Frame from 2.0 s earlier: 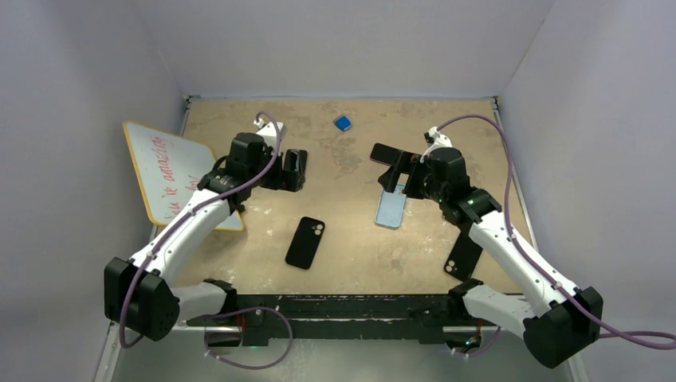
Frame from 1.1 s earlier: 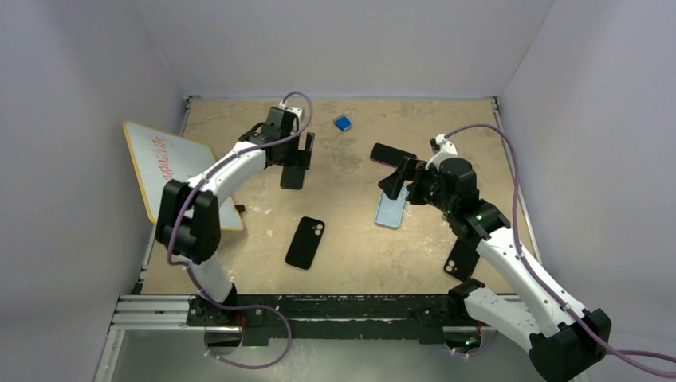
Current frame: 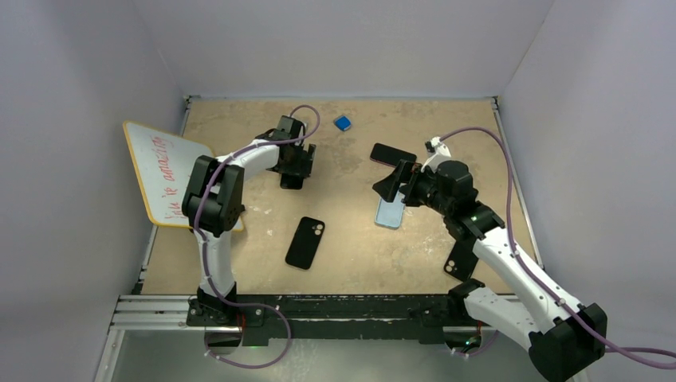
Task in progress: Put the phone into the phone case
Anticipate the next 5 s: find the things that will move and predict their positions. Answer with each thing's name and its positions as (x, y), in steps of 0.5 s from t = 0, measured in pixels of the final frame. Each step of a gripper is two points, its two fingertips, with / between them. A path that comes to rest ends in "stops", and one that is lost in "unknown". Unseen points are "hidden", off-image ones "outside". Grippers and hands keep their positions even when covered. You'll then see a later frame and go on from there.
black phone: (295, 170) (294, 174) (309, 184) (320, 188) (323, 189) (323, 189) (337, 188) (356, 191) (361, 196) (362, 206) (363, 216)
black phone case: (305, 243) (305, 243) (305, 243) (305, 243) (305, 243) (305, 243) (305, 243) (305, 243) (311, 240) (321, 235) (331, 230)
robot's left gripper: (281, 171)/(306, 176) (284, 177)/(305, 180) (300, 189)/(319, 190) (312, 193)/(329, 192) (315, 195)/(331, 193) (315, 195)/(331, 193) (307, 198)/(327, 197) (291, 221)/(309, 221) (298, 231)/(304, 232) (305, 230)/(306, 230) (315, 224)/(327, 220)
robot's right gripper: (375, 185)/(398, 187) (374, 192)/(396, 197) (368, 188)/(385, 197) (355, 180)/(362, 186) (332, 175)/(337, 181) (329, 185)/(329, 185) (340, 184)/(340, 184) (362, 186)/(362, 186) (369, 193)/(369, 193) (372, 204)/(372, 204) (369, 211)/(369, 211)

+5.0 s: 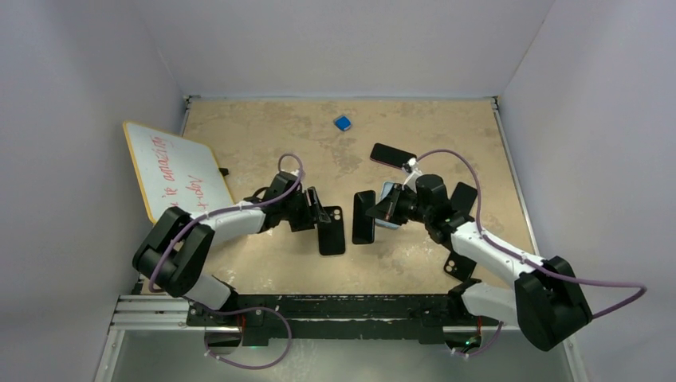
black phone: (363, 217) (353, 222) (337, 222) (332, 228) (332, 227) (336, 228) stops
robot's left gripper: (315, 225)/(329, 220) (304, 214)/(313, 209) (305, 225)/(310, 223) (311, 231)/(314, 229) (320, 232)/(322, 232) (324, 234)/(327, 233) (317, 234)/(322, 232) (319, 230)/(324, 228) (329, 232)/(333, 231) stops
robot's right gripper: (368, 212)/(368, 212) (356, 219)/(356, 219) (340, 216)/(340, 216) (337, 223)/(337, 223) (335, 222)/(335, 222) (337, 222)/(341, 223) (340, 219)/(357, 222) (350, 222)/(357, 222) (350, 225)/(351, 225) (340, 224)/(356, 225) (331, 224)/(350, 226)

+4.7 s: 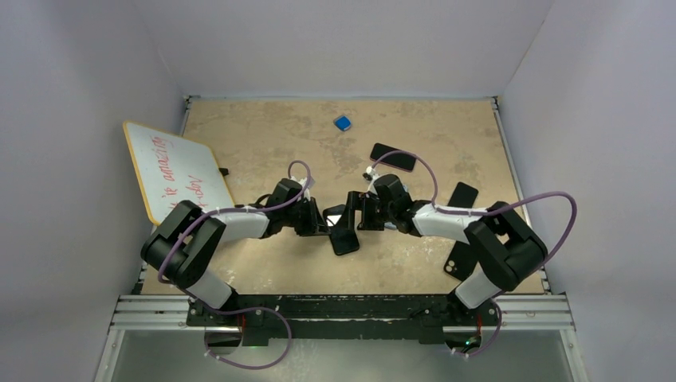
black phone: (341, 230) (340, 229) (330, 229) (332, 229) (335, 229) (339, 209) (337, 196) stops
black phone case: (341, 230) (340, 230) (330, 229) (332, 229) (335, 229) (339, 209) (337, 196) stops
robot's left gripper: (328, 231)/(329, 231) (327, 232)/(328, 231) (321, 233)/(323, 232) (319, 233)/(322, 233) (320, 233)/(323, 233) (313, 212)/(326, 210) (324, 197)/(328, 198) (329, 200)/(330, 200) stops
robot's right gripper: (337, 226)/(356, 226) (329, 222)/(345, 227) (325, 221)/(332, 224) (327, 226)/(337, 230) (337, 229)/(338, 230) (340, 213)/(341, 213) (341, 197)/(341, 197) (334, 199)/(334, 199) (336, 211)/(340, 211) (337, 219)/(340, 219) (341, 225)/(341, 225)

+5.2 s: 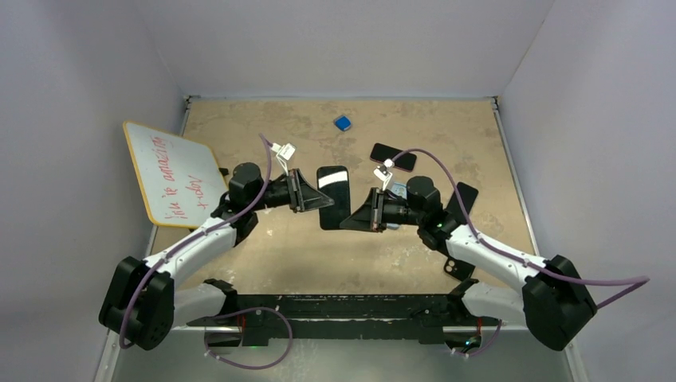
black phone: (334, 197) (334, 208) (341, 225) (340, 218) (340, 207) (340, 206) (324, 200) (310, 194) (305, 196) (303, 199) (302, 201)
black phone case: (334, 197) (334, 208) (341, 225) (340, 218) (340, 207) (340, 206) (324, 200) (310, 194) (305, 196) (303, 199) (302, 201)
robot's left gripper: (331, 200)/(332, 200) (332, 211)/(332, 212) (339, 228)/(339, 229) (337, 221)/(338, 222) (338, 209)/(340, 209) (337, 208)/(339, 208) (323, 203)/(325, 203) (308, 196)/(311, 195) (304, 199)/(308, 198) (279, 197)/(299, 192) (287, 190)/(311, 194)
robot's right gripper: (342, 224)/(342, 224) (345, 208)/(357, 205) (343, 204)/(349, 202) (347, 198)/(348, 197) (348, 206)/(352, 205) (348, 208)/(348, 208) (352, 210)/(368, 211) (365, 216)/(387, 218) (369, 215)/(392, 216) (385, 211)/(411, 221) (397, 211)/(424, 222)

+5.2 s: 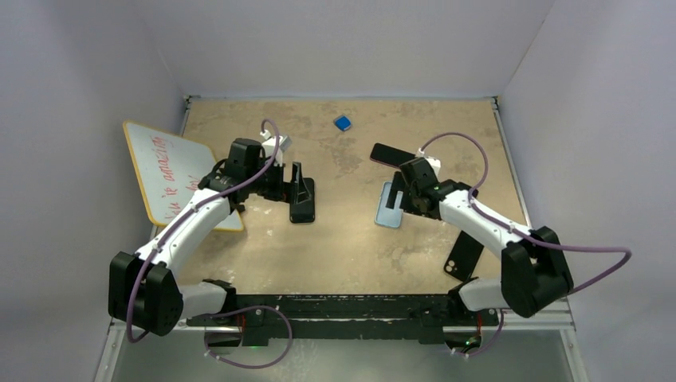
black phone with purple edge: (393, 157) (393, 157) (393, 157) (393, 157) (393, 157) (401, 162) (411, 167) (415, 173) (416, 177) (417, 181) (417, 183)
robot's left gripper: (286, 191)/(310, 197) (289, 195)/(312, 201) (290, 196)/(312, 202) (290, 195)/(312, 201) (289, 195)/(312, 201) (288, 194)/(311, 200) (285, 193)/(309, 198) (309, 202)/(332, 207) (358, 200)/(377, 205) (368, 201)/(386, 205) (376, 202)/(380, 203)
robot's right gripper: (393, 204)/(421, 210) (390, 161)/(417, 159) (382, 166)/(402, 154) (386, 162)/(401, 146) (386, 166)/(399, 148) (391, 162)/(403, 150) (402, 167)/(418, 158) (404, 172)/(422, 169) (406, 177)/(426, 177) (408, 180)/(428, 182) (408, 180)/(428, 183)

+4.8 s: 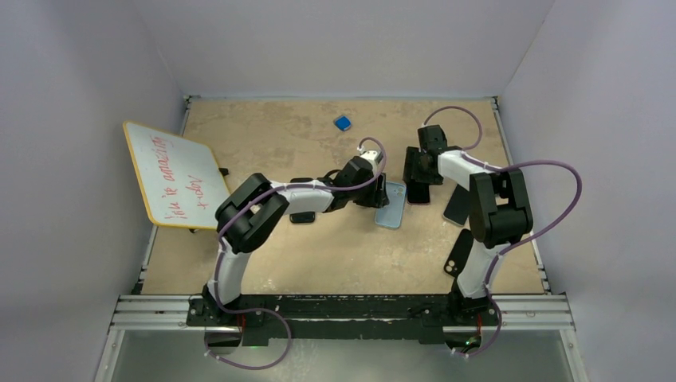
black phone with purple edge: (417, 183) (416, 184) (405, 195) (398, 212) (394, 225) (380, 220) (365, 214) (359, 219) (360, 222) (364, 224) (365, 225)
light blue phone case: (392, 205) (377, 213) (351, 215) (351, 220) (360, 225) stops
robot's left gripper: (375, 199)/(387, 202) (365, 208)/(366, 208) (333, 215)/(334, 215) (337, 221)/(340, 221) (350, 231)/(357, 230) (323, 212)/(342, 208) (291, 187)/(319, 188) (291, 195)/(318, 196) (296, 202)/(320, 202) (300, 204)/(323, 204) (304, 208)/(326, 208)
robot's right gripper: (408, 180)/(428, 182) (406, 181)/(426, 183) (394, 194)/(414, 194) (388, 210)/(408, 210) (384, 222)/(403, 223) (374, 220)/(393, 222) (354, 210)/(372, 210) (350, 213)/(368, 210) (348, 222)/(366, 217) (352, 221)/(371, 217) (352, 222)/(374, 219)

